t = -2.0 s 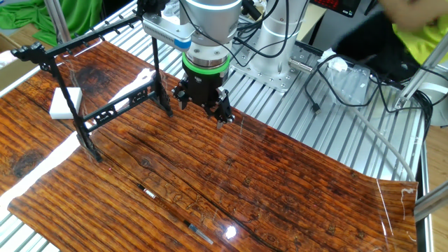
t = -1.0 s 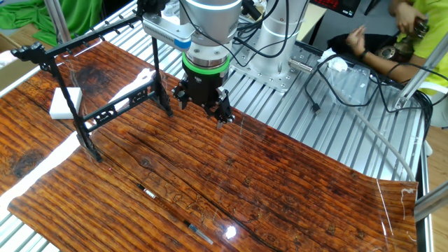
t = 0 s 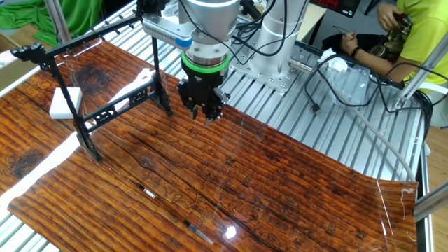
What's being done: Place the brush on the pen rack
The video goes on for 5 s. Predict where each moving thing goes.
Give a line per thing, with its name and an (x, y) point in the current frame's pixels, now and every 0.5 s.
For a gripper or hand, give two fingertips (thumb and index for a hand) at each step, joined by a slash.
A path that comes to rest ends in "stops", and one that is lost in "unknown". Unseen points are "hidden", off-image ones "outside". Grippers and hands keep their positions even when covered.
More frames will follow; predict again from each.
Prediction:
hand on the left: (356, 33)/(351, 33) (354, 38)/(349, 38) (357, 48)/(353, 49) (378, 64)/(374, 64) (398, 75)/(394, 74) (391, 56)/(389, 54) (384, 37)/(385, 35) (379, 22)/(381, 19) outside outside outside
hand on the right: (402, 13)/(398, 27) (402, 13)/(398, 27) (405, 20)/(402, 31) (430, 31)/(426, 40) (441, 36)/(433, 50) (430, 33)/(423, 44) (419, 30)/(413, 38) (410, 27)/(405, 34) outside outside outside
gripper: (211, 123)/(194, 115) (203, 120)/(202, 119) (203, 122)/(203, 122) (203, 128)/(203, 128) (203, 136)/(203, 136) (199, 143)/(199, 143) (197, 152)/(197, 152) (194, 161)/(194, 161) (190, 168)/(190, 168) (185, 173)/(185, 173) (186, 173)/(186, 173)

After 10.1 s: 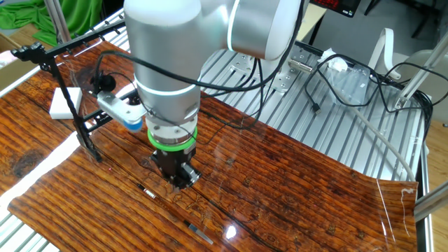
gripper: (180, 188)/(180, 188) (176, 197)/(176, 197) (170, 199)/(170, 199) (169, 199)/(169, 199) (169, 200)/(169, 200) (168, 200)/(168, 200) (168, 200)/(168, 200) (166, 198)/(166, 198) (166, 195)/(166, 195) stops

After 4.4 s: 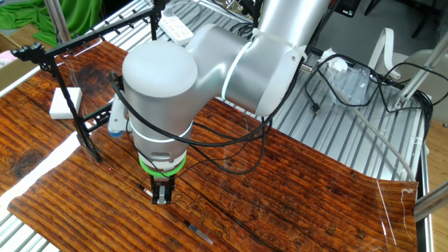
gripper: (165, 194)/(165, 194) (166, 192)/(166, 192) (166, 192)/(166, 192) (164, 197)/(166, 190) (164, 197)/(166, 190) (164, 197)/(166, 190) (164, 197)/(166, 190) (164, 198)/(165, 191) (163, 202)/(165, 195) (163, 206)/(166, 199) (169, 208)/(171, 201)

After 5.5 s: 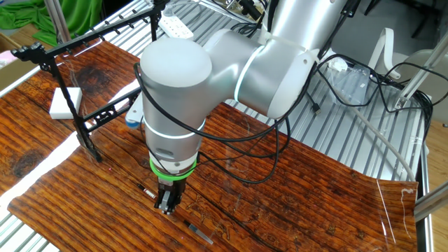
gripper: (172, 210)/(175, 202) (173, 210)/(175, 203) (174, 208)/(174, 205) (174, 205)/(174, 205) (174, 206)/(174, 206) (174, 206)/(174, 206) (175, 208)/(175, 208) (177, 221)/(177, 221) (179, 222)/(179, 222) (178, 226)/(180, 218) (178, 223)/(180, 215)

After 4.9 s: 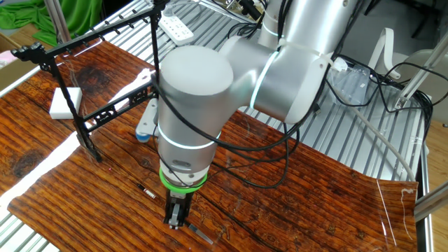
gripper: (178, 223)/(180, 216) (179, 218)/(181, 210) (179, 214)/(180, 207) (179, 217)/(181, 204) (179, 214)/(180, 207) (180, 214)/(180, 207) (180, 209)/(180, 209) stops

